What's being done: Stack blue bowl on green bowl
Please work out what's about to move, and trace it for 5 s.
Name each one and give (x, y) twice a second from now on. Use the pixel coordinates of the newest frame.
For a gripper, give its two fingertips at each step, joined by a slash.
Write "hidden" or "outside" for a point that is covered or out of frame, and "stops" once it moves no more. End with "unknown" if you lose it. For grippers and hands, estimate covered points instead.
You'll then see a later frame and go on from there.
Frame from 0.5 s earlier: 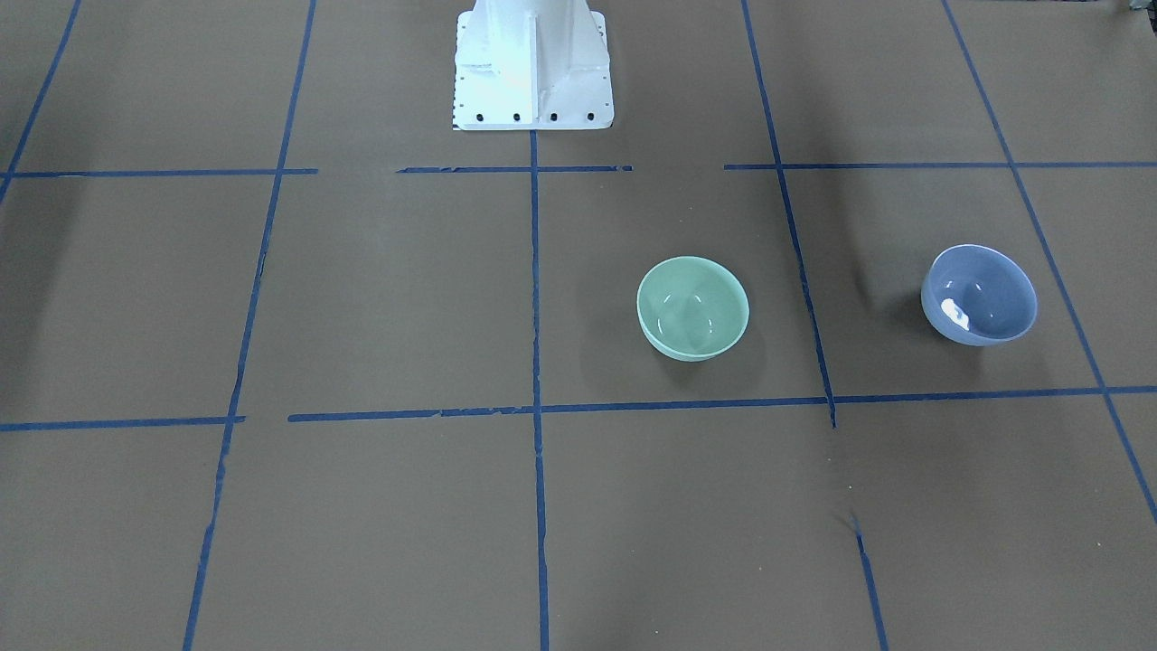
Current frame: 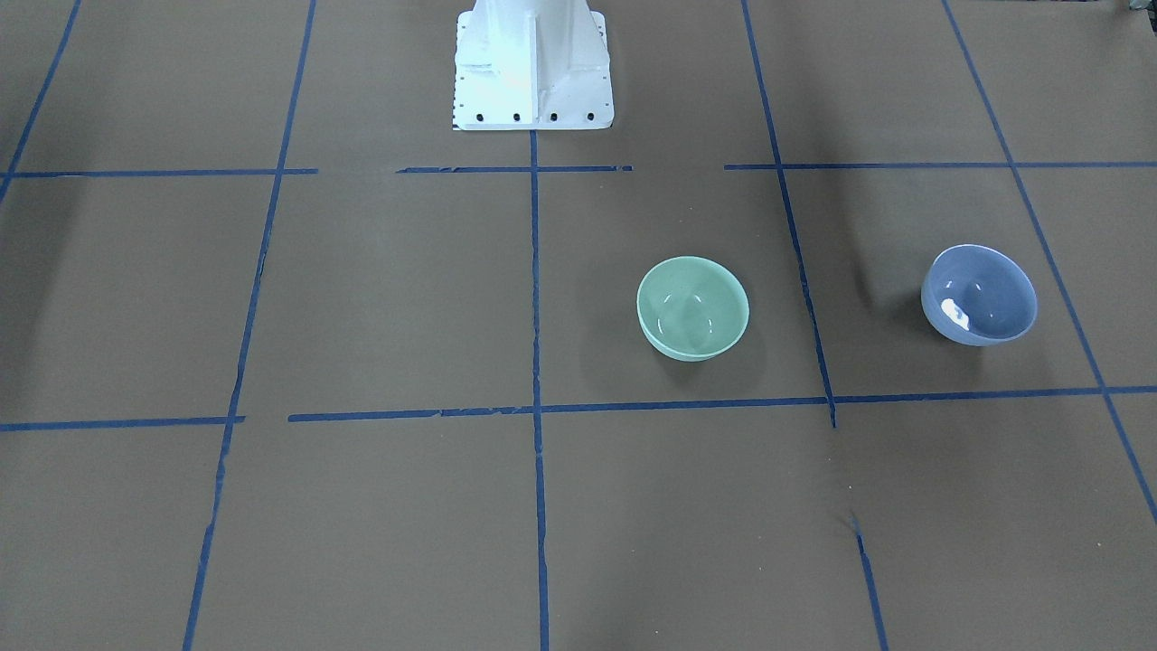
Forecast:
blue bowl: (978, 297) (978, 297) (978, 297) (978, 297) (978, 297) (976, 294) (963, 278) (931, 265) (842, 263) (757, 269) (699, 286)
robot's left gripper: outside outside (1147, 254)/(1083, 244) (1083, 278)/(1026, 275) (1052, 283)/(999, 284) (1024, 289)/(1008, 289) (1014, 284)/(1011, 284) (1002, 253)/(998, 253) (889, 246)/(886, 246) (766, 251)/(763, 252) (744, 269)/(741, 270)

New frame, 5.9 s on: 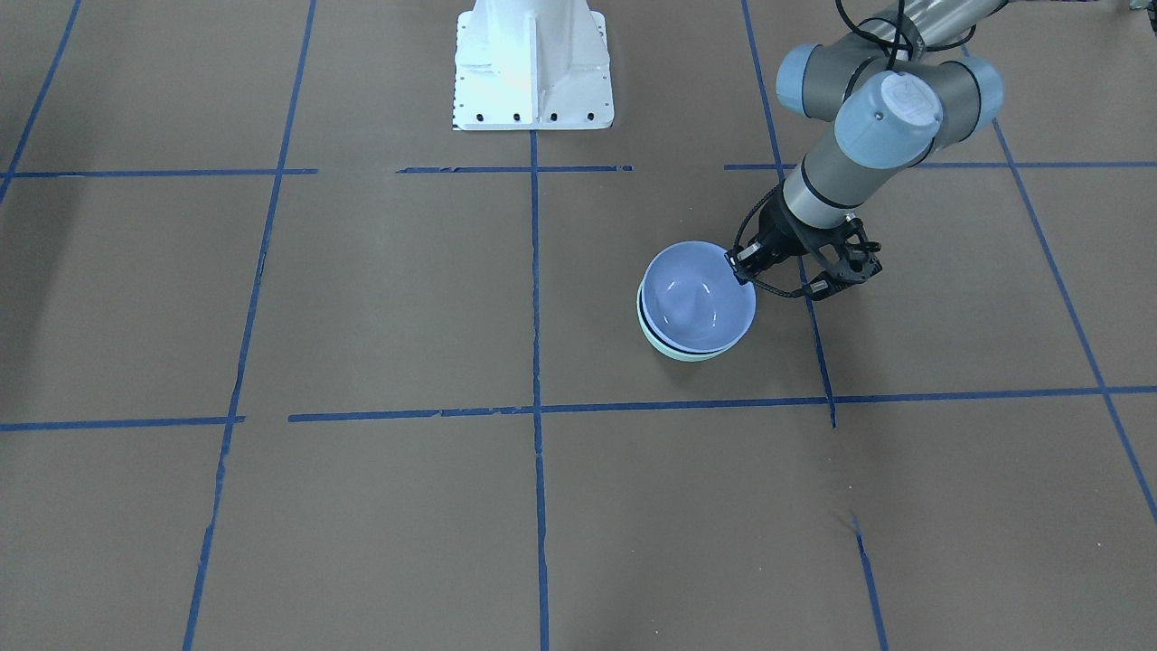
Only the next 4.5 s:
robot's left gripper: (742, 279)/(739, 280) (743, 278)/(738, 281) (794, 263)/(743, 277) (993, 267)/(929, 263) outside/(1134, 216) outside outside stops

